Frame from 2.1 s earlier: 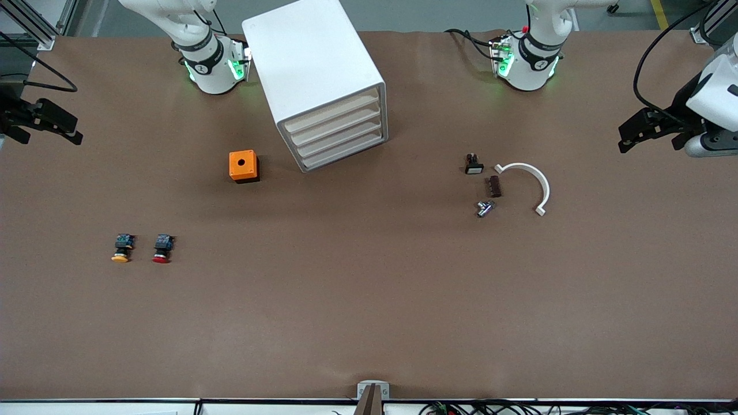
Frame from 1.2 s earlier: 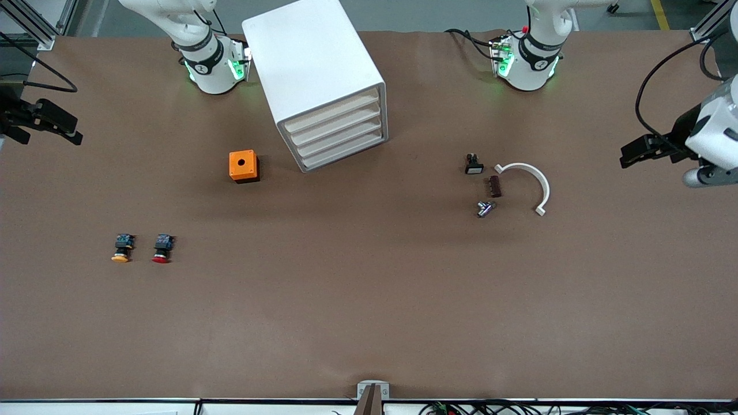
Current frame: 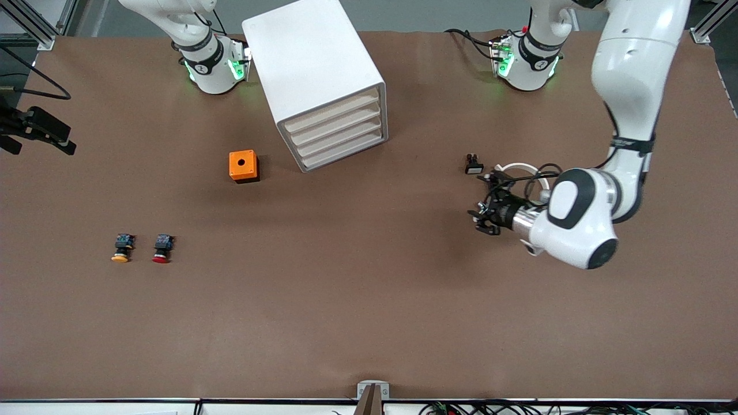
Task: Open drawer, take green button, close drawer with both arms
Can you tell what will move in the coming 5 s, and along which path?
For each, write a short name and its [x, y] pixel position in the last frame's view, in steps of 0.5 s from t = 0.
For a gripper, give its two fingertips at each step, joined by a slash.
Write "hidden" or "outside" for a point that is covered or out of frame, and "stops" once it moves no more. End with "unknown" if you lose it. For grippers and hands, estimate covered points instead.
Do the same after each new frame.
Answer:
white drawer: [331, 123] [331, 123] [331, 123] [331, 123] [331, 123] [333, 128] [338, 138] [343, 149] [347, 157] stops
green push button: hidden hidden hidden hidden hidden hidden [345, 145] [350, 157] [353, 165] stops
robot's left gripper: [471, 210]/[479, 178] [409, 186]/[409, 160] [381, 160]/[379, 139] [368, 144]/[366, 128] [359, 131]/[357, 118] [359, 129]/[359, 127] [376, 160]/[376, 158] [386, 181]/[385, 170] [402, 203]/[401, 176] [428, 215]/[429, 178] [465, 214]/[487, 180]
robot's right gripper: [22, 150]/[72, 151] [26, 153]/[77, 153] [29, 155]/[79, 154] [82, 155]/[129, 157] [170, 153]/[209, 169] [240, 153]/[272, 176] [286, 158]/[312, 184] [324, 164]/[345, 190] [337, 154]/[356, 181] [340, 151]/[359, 176] [345, 150]/[363, 175]

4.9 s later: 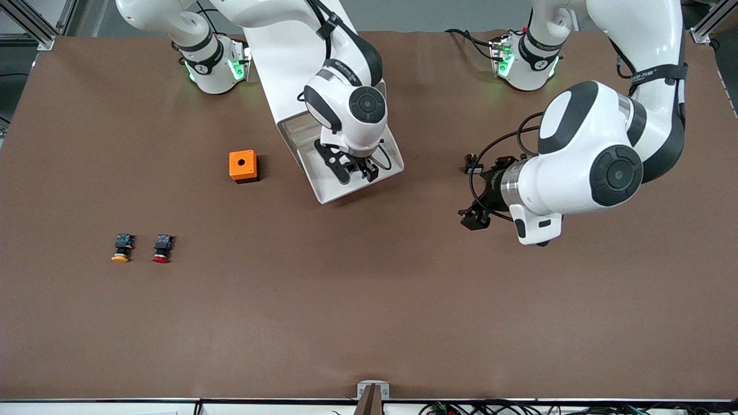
white drawer: [347, 157] [347, 157] [347, 157] [347, 157] [347, 157] [346, 155] [341, 144] [331, 123] stops
green push button: [353, 165] [353, 165] [353, 165] [353, 165] hidden hidden [173, 243] [180, 263] [195, 262] [199, 258] [200, 256]
robot's left gripper: [462, 213]/[482, 179] [465, 218]/[492, 192] [452, 222]/[478, 198] [431, 220]/[455, 197] [415, 216]/[439, 196] [385, 206]/[408, 189] [367, 183]/[390, 166] [351, 159]/[374, 142] [351, 159]/[373, 142] [405, 213]/[428, 192] [472, 246]/[500, 224]
robot's right gripper: [345, 150]/[363, 175] [347, 151]/[365, 174] [352, 158]/[360, 168] [350, 158]/[358, 168] [303, 160]/[313, 173] [222, 189]/[237, 198] [175, 224]/[191, 228] [176, 254]/[191, 255] [191, 250]/[205, 250] stops

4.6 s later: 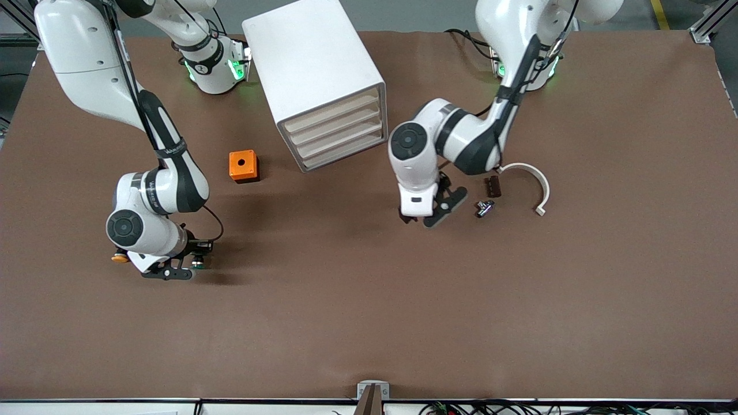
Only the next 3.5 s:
robot's left gripper: [413, 217]/[437, 196] [484, 250]/[513, 229] [547, 242]/[582, 222] [621, 198]/[665, 185] [648, 153]/[697, 145] [649, 143]/[698, 134] [644, 137]/[693, 129] [628, 136]/[678, 130]
robot's right gripper: [192, 248]/[205, 249] [193, 248]/[209, 249] [175, 245]/[206, 247] [139, 233]/[176, 235] [91, 199]/[136, 203] [24, 165]/[71, 166] [23, 153]/[73, 153] [20, 151]/[71, 150]

